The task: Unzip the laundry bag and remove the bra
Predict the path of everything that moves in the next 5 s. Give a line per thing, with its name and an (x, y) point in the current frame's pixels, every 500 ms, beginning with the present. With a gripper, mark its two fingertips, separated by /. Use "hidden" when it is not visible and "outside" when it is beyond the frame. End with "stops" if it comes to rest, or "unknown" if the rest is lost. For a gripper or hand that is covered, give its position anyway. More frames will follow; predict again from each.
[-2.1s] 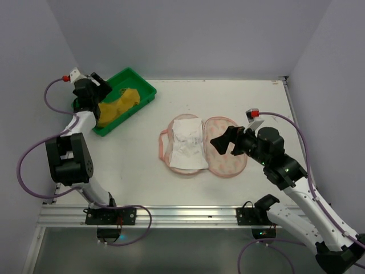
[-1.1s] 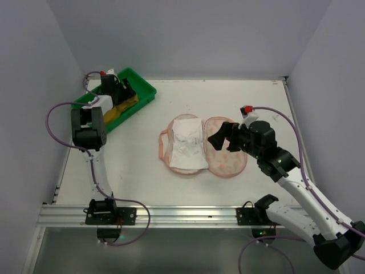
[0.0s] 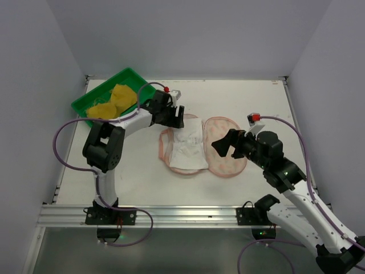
white bra: (188, 144) (190, 146) (192, 148) (186, 138) (154, 91) (116, 65) (100, 48) (120, 69) (119, 77) (116, 95) (113, 99)
robot's left gripper: (171, 123)/(183, 126) (176, 126)/(183, 128) (181, 127)/(181, 127) (183, 114)/(183, 114) (147, 62)/(147, 62) (91, 37)/(91, 37) (78, 29)/(78, 29) (105, 48)/(105, 48) (103, 66)/(103, 66) (92, 97)/(92, 97) (92, 111)/(94, 106)
robot's right gripper: (213, 143)/(229, 142) (214, 144)/(230, 143) (214, 145)/(230, 144) (214, 145)/(230, 144) (216, 144)/(232, 142) (212, 142)/(229, 141) (208, 137)/(225, 136) (206, 136)/(223, 134) (206, 136)/(223, 135) (206, 137)/(222, 136) (208, 139)/(225, 140)

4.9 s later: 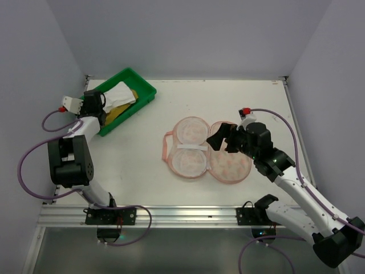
pink patterned mesh laundry bag: (208, 150) (208, 150) (208, 150) (198, 147) (195, 147) (195, 147) (188, 145) (202, 139) (204, 139) (201, 139) (198, 139)
robot's left gripper: (92, 111)/(93, 106) (95, 109)/(106, 94) (104, 124)/(121, 116) (108, 132)/(126, 126) (110, 131)/(128, 126) (112, 131)/(130, 127) (112, 131)/(130, 127) (110, 127)/(128, 123) (109, 126)/(128, 121) (111, 128)/(129, 123) (98, 122)/(118, 117)
robot's right gripper: (208, 139)/(225, 139) (220, 141)/(238, 148) (240, 148)/(255, 160) (236, 152)/(238, 154) (239, 141)/(244, 144) (225, 143)/(239, 150) (218, 149)/(220, 149) (230, 131)/(230, 131) (207, 128)/(207, 128) (177, 129)/(191, 136) (211, 106)/(229, 109)

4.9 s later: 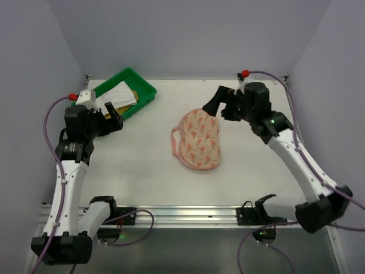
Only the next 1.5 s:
robot's left gripper: (103, 123)/(122, 118) (75, 126)/(100, 120) (64, 147)/(89, 138) (64, 150)/(87, 138)
robot's right gripper: (203, 108)/(221, 111) (246, 123)/(267, 124) (255, 131)/(276, 132) (255, 131)/(276, 133)

